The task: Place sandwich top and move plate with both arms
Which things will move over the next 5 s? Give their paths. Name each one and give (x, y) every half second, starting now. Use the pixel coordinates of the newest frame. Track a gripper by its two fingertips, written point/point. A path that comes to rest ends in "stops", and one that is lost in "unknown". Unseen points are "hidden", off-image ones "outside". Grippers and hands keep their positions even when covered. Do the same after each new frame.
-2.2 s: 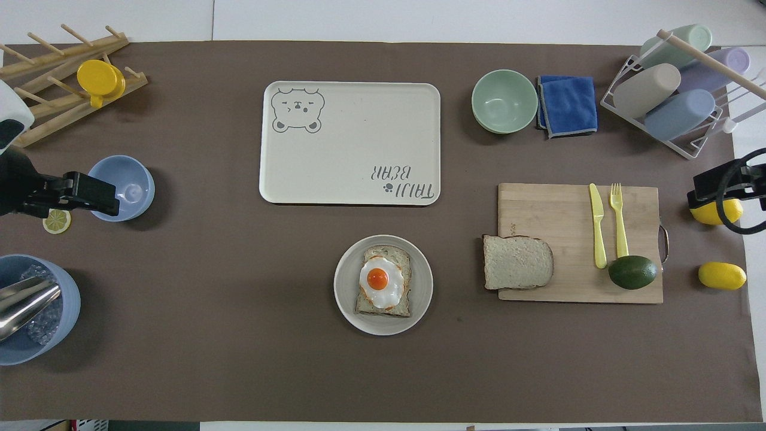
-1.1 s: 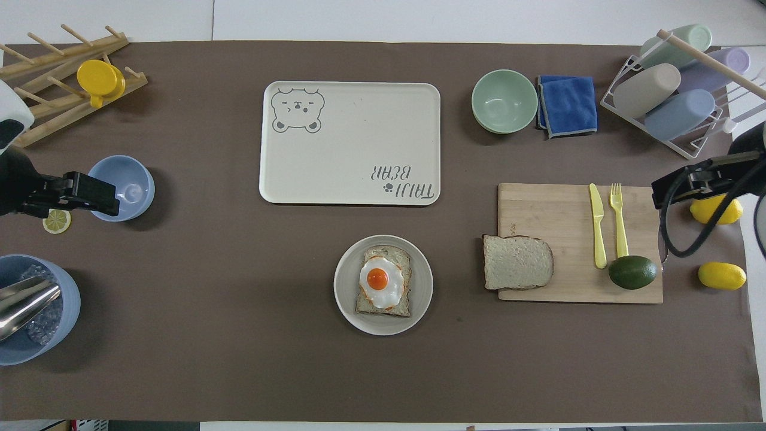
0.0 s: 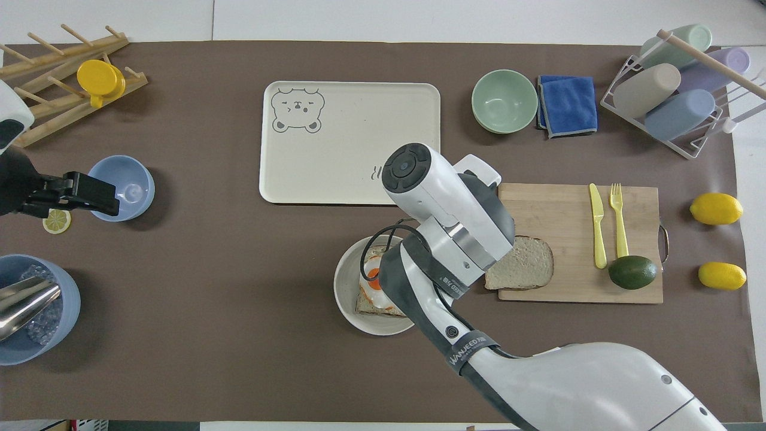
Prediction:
plain bread slice: (518, 262) (518, 262) (518, 262) (519, 262) (520, 262) (494, 262) (429, 271) (395, 281) (391, 274) stops
robot's left gripper: (111, 206)/(44, 209) (111, 206)/(44, 209) (111, 206)/(44, 209) (111, 206)/(44, 209) (111, 206)/(44, 209) (111, 206)/(44, 209) (111, 206)/(44, 209) (111, 206)/(44, 209) (113, 208)/(46, 211) (132, 220)/(68, 222) (261, 257)/(207, 256)
robot's right gripper: (500, 232)/(456, 236) (509, 245)/(468, 250) (508, 253)/(477, 257) (511, 261)/(481, 265) (498, 265)/(489, 266) (471, 257)/(467, 257) (398, 286)/(394, 287) (374, 284)/(370, 285) (382, 267)/(352, 271) (511, 210)/(450, 210) (661, 199)/(593, 198)

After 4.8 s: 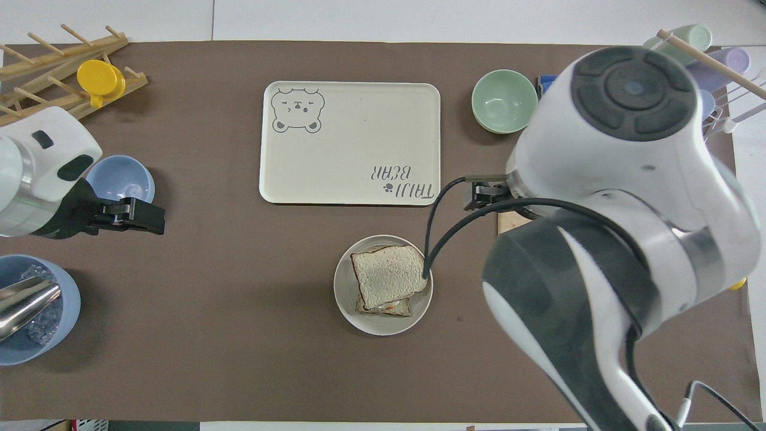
plain bread slice: (389, 275) (389, 275) (389, 275) (389, 275) (389, 275) (388, 272) (385, 266) (377, 229) (355, 164) (347, 121) (350, 117)
round white plate: (383, 285) (383, 285) (383, 285) (383, 285) (383, 285) (382, 282) (378, 276) (371, 242) (351, 178) (343, 135) (347, 131)
bread slice with fried egg: (383, 283) (383, 283) (383, 283) (383, 283) (383, 283) (382, 280) (378, 274) (371, 239) (352, 176) (345, 134) (349, 130)
robot's left gripper: (215, 242)/(158, 242) (321, 278)/(275, 276) (344, 281)/(303, 284) (347, 289)/(319, 292) (347, 290)/(325, 294) (342, 291)/(335, 293) (336, 285)/(334, 286) (327, 259)/(325, 259) (300, 192)/(298, 193) (300, 147)/(298, 148) (304, 142)/(302, 143)
robot's right gripper: (627, 201)/(561, 199) (705, 204)/(638, 200) (725, 208)/(658, 202) (745, 205)/(679, 201) outside/(701, 202) outside/(712, 201) (765, 203)/(700, 201) stops

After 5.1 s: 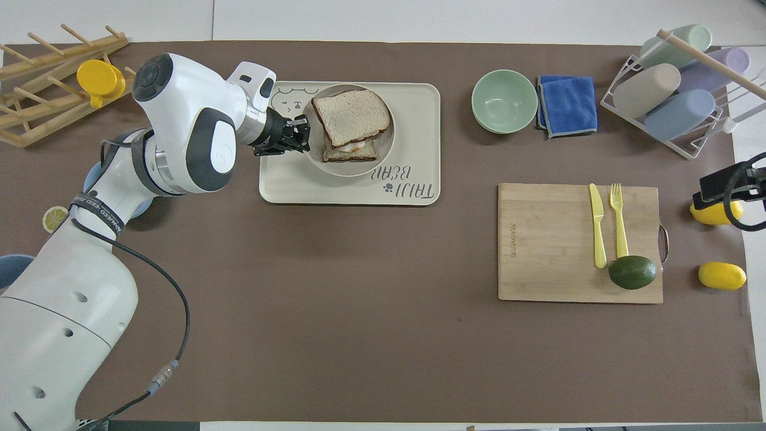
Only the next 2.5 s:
robot's left gripper: (304, 144)/(302, 145) (312, 140)/(296, 148) (274, 120)/(234, 137) (177, 134)/(123, 144) (121, 199)/(54, 204) (122, 212)/(55, 217)

